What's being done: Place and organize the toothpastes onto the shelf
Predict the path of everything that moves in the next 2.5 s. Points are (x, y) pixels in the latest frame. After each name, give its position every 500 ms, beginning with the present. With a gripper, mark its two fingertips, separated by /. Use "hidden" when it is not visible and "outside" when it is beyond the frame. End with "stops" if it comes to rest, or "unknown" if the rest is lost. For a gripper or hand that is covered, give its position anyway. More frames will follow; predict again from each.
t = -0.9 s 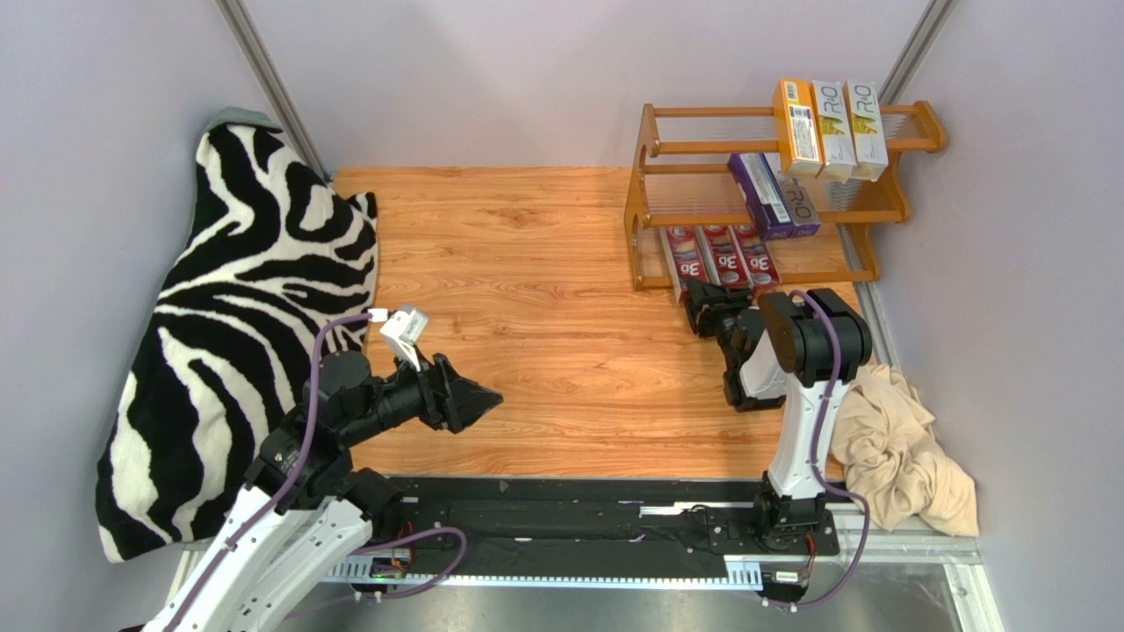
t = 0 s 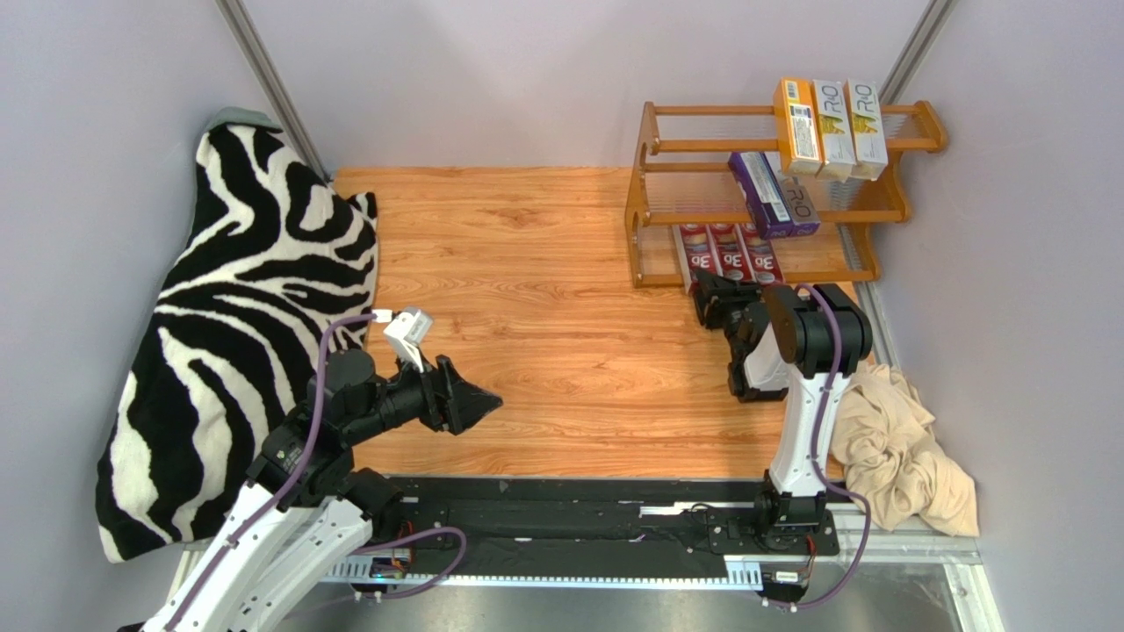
robot's left gripper: (478, 387)/(502, 397) (480, 388)/(504, 398) (479, 388)/(504, 399) (461, 384)/(496, 397) (454, 382)/(490, 397) (430, 356)/(473, 372)
robot's right gripper: (702, 267)/(699, 281) (709, 256)/(702, 287) (707, 282)/(703, 313) (713, 299)/(721, 325) (771, 284)/(804, 310) (807, 289)/(855, 319)

